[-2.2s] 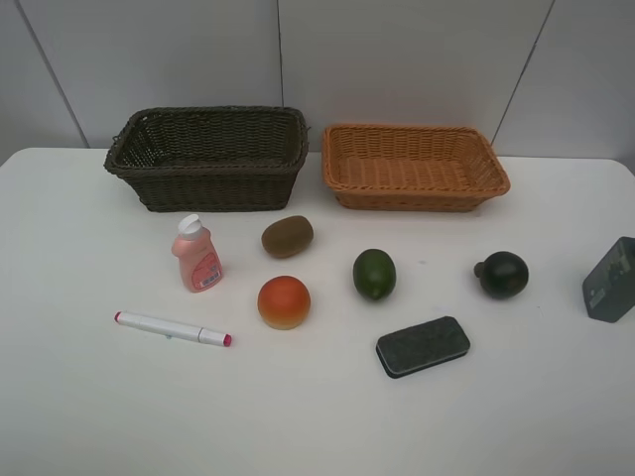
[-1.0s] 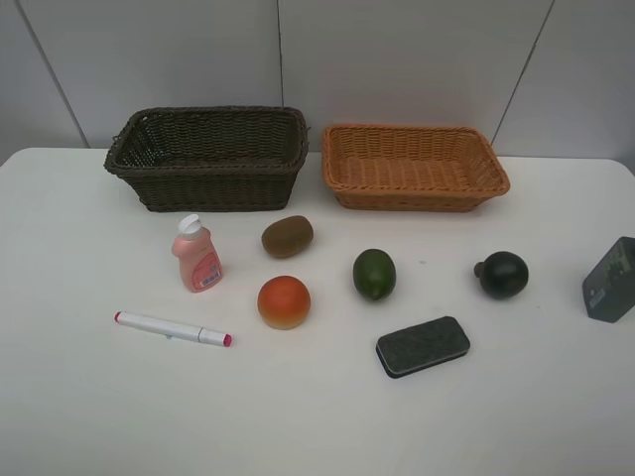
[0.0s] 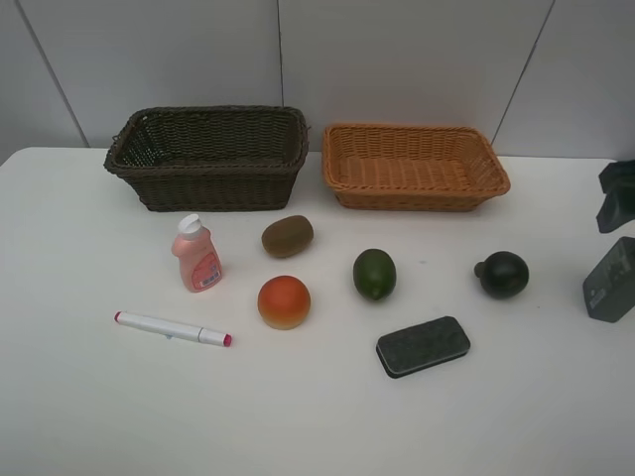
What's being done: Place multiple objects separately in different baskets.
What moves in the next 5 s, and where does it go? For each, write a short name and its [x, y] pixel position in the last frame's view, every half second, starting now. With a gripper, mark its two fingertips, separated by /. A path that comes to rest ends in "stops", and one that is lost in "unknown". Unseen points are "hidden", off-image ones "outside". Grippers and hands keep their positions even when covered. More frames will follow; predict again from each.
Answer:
dark bottle with green label: [613, 278] [613, 278] [613, 278] [614, 278] [615, 279] [615, 280] [584, 191] [518, 75] [370, 74] [278, 101] [253, 133]
black robot gripper: [601, 232]/[633, 238] [614, 239]/[633, 245] [599, 263]/[633, 270] [601, 271]/[633, 277] [609, 272]/[633, 275] [610, 272]/[633, 275] [580, 182]/[603, 182] [508, 74]/[547, 66] [355, 74]/[390, 71] [254, 110]/[284, 106] [232, 144]/[259, 138]

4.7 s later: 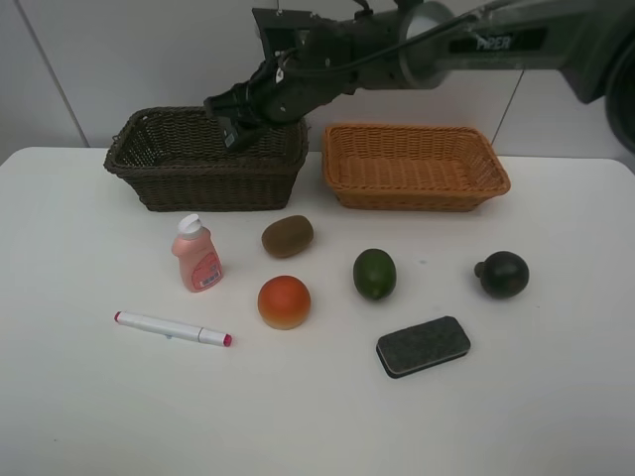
dark bottle with green label: [258, 118] [249, 145] [241, 159] [226, 159] [216, 159] [205, 159] stops
black robot gripper: [230, 132]/[258, 125] [234, 153]/[261, 149] [234, 158]/[262, 160] [219, 142]/[264, 161] [290, 145]/[345, 153] [360, 147]/[425, 146] [418, 193]/[489, 191] [461, 253]/[532, 254] [465, 267]/[531, 272] [470, 283]/[536, 291] [473, 283]/[540, 290]

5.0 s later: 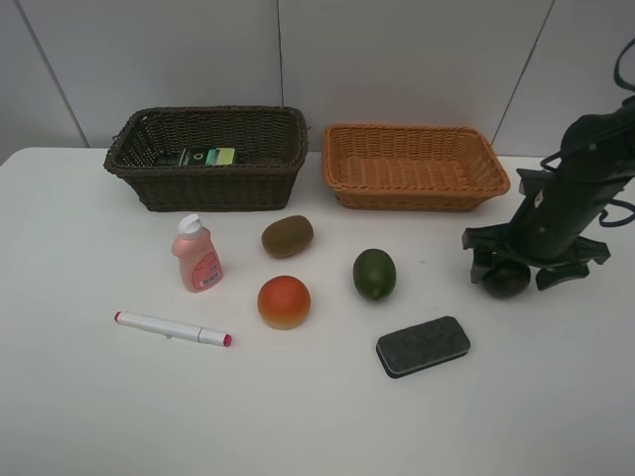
dark round mangosteen: [505, 275] [505, 275] [506, 265] [506, 206] [475, 171] [456, 156] [450, 167] [427, 169] [424, 171] [424, 172] hidden
black robot gripper: [473, 283]/[540, 290] [476, 282]/[535, 289] [479, 271]/[532, 278] [478, 211]/[531, 220] [452, 178]/[497, 182] [435, 163]/[475, 167] [428, 172]/[469, 178] [418, 169]/[475, 171] [434, 158]/[493, 161] [410, 173]/[478, 174] [364, 214]/[437, 214]

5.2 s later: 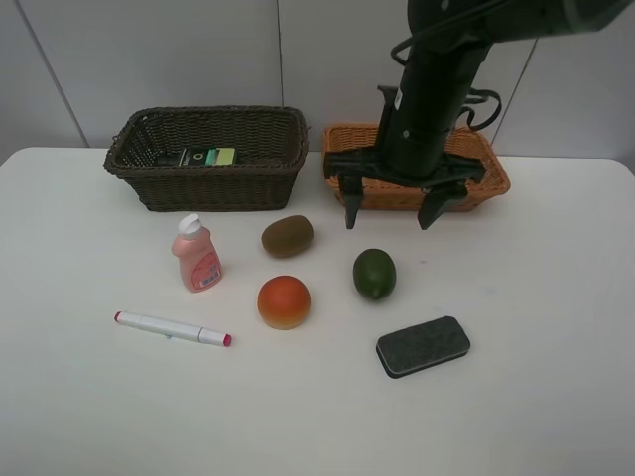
green oval fruit: [374, 275] [374, 275] [374, 275] [374, 275] [372, 276] [374, 253] [379, 219] [408, 138] [405, 121] [397, 144] [382, 157]
black robot gripper: [349, 228]/[424, 228] [338, 259]/[409, 260] [335, 283]/[402, 283] [336, 288]/[401, 288] [343, 288]/[395, 288] [349, 265]/[397, 263] [353, 231]/[404, 228] [384, 146]/[431, 147] [383, 127]/[426, 130] [377, 144]/[419, 146] [371, 146]/[423, 145]

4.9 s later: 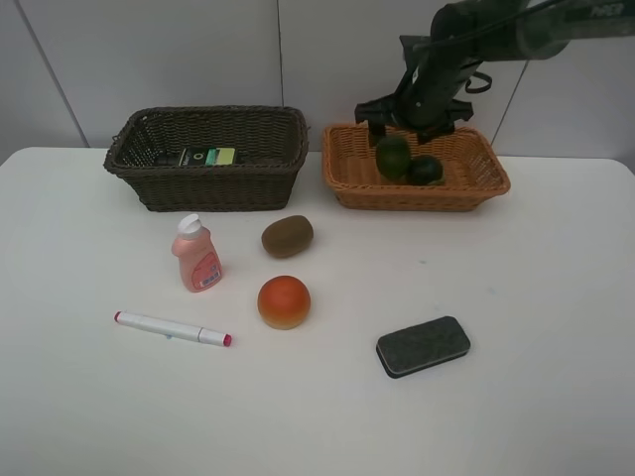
green oval fruit: [393, 157] [350, 158] stops
black robot gripper: [373, 146]/[424, 144] [364, 147]/[421, 148] [366, 172]/[426, 173] [362, 194]/[429, 189] [402, 269]/[436, 246] [463, 369]/[459, 316] [455, 369]/[438, 313] [434, 389]/[422, 325] [427, 394]/[416, 327] stops

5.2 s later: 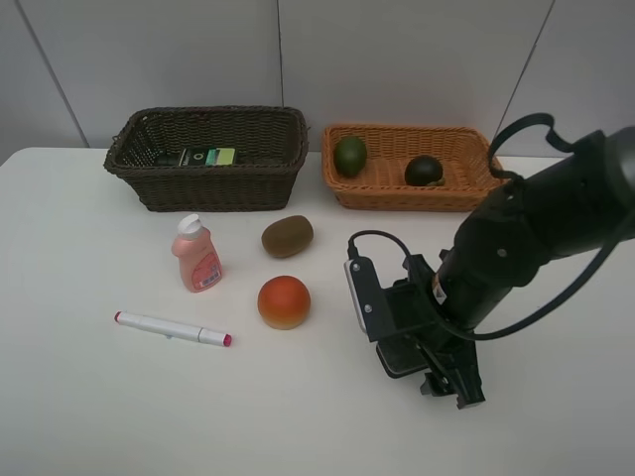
black board eraser: [423, 347] [424, 351] [424, 351] [405, 297] [387, 243] [279, 64] [268, 64] [245, 115] [237, 133] [229, 151] [227, 157]
black robot gripper: [426, 394]/[416, 326] [421, 378]/[416, 337] [421, 378]/[416, 337] [400, 324]/[399, 282] [379, 270]/[382, 227] [265, 101]/[293, 62] [245, 84]/[281, 66] [226, 125]/[260, 110] [223, 134]/[258, 117] [220, 143]/[256, 125] [218, 145]/[256, 124]

